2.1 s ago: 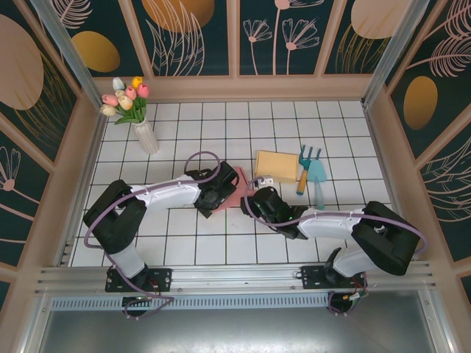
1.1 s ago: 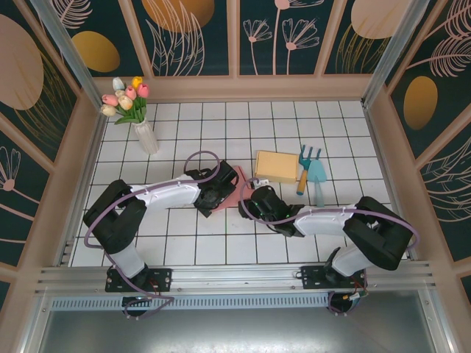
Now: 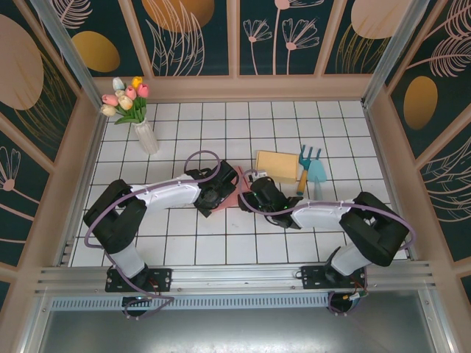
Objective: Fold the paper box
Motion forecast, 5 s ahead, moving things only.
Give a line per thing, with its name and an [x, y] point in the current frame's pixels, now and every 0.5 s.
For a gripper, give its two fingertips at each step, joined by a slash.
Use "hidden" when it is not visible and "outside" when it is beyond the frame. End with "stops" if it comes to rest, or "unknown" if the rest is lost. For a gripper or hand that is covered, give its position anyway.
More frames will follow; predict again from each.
robot's left gripper: [209, 207]/[226, 191] [209, 207]/[226, 191] [209, 207]/[226, 191] [209, 207]/[226, 190] [208, 206]/[226, 190] [207, 205]/[225, 190] [207, 204]/[225, 189] [206, 201]/[225, 186] [205, 198]/[223, 184] stops
robot's right gripper: [242, 196]/[255, 194] [241, 197]/[252, 195] [243, 198]/[253, 195] [244, 198]/[254, 196] [245, 198]/[253, 196] [245, 198]/[253, 196] [245, 199]/[253, 196] [244, 194]/[253, 192] [240, 189]/[250, 187] [235, 186]/[245, 184] [237, 197]/[246, 195]

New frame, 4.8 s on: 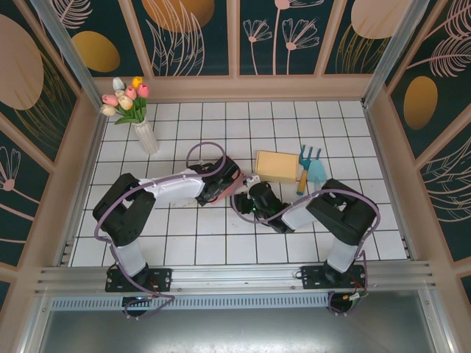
pink paper box: [223, 181] [226, 182] [227, 180] [223, 181] [224, 184] [226, 187] [229, 190] stops
robot's left gripper: [204, 196]/[223, 181] [209, 194]/[229, 182] [209, 155]/[234, 151] [214, 156]/[235, 155] [223, 163]/[242, 160] [218, 170]/[238, 166] [196, 192]/[217, 188] [197, 191]/[217, 187] [206, 196]/[226, 193] [205, 197]/[226, 192] [185, 188]/[204, 178]
robot's right gripper: [233, 196]/[243, 193] [248, 194]/[249, 194] [259, 183]/[259, 183] [251, 178]/[251, 179] [249, 177]/[249, 177] [250, 181]/[250, 181] [253, 206]/[253, 206] [242, 216]/[242, 216] [233, 213]/[234, 213] [230, 214]/[230, 214] [245, 190]/[261, 190]

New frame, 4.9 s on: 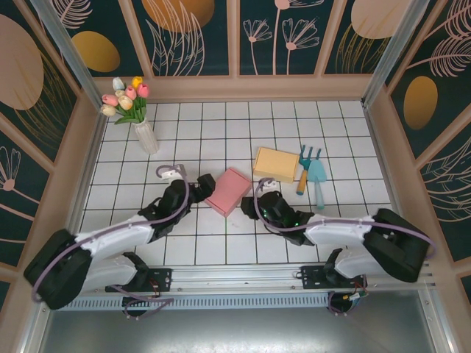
pink paper box: [229, 192] [229, 192] [229, 192] [225, 184] [222, 176] [222, 170] stops
robot's left gripper: [189, 186]/[209, 177] [190, 204]/[205, 193] [201, 207]/[214, 196] [207, 200]/[220, 187] [198, 168]/[213, 156] [198, 163]/[214, 151] [194, 165]/[213, 153] [155, 151]/[179, 140] [124, 166]/[151, 157] stops
robot's right gripper: [244, 199]/[251, 199] [237, 169]/[251, 166] [225, 170]/[238, 166] [231, 177]/[243, 174] [230, 171]/[243, 170] [231, 162]/[246, 161] [237, 163]/[253, 162] [257, 150]/[283, 149] [325, 161]/[352, 169] [324, 160]/[350, 167] [321, 162]/[345, 166]

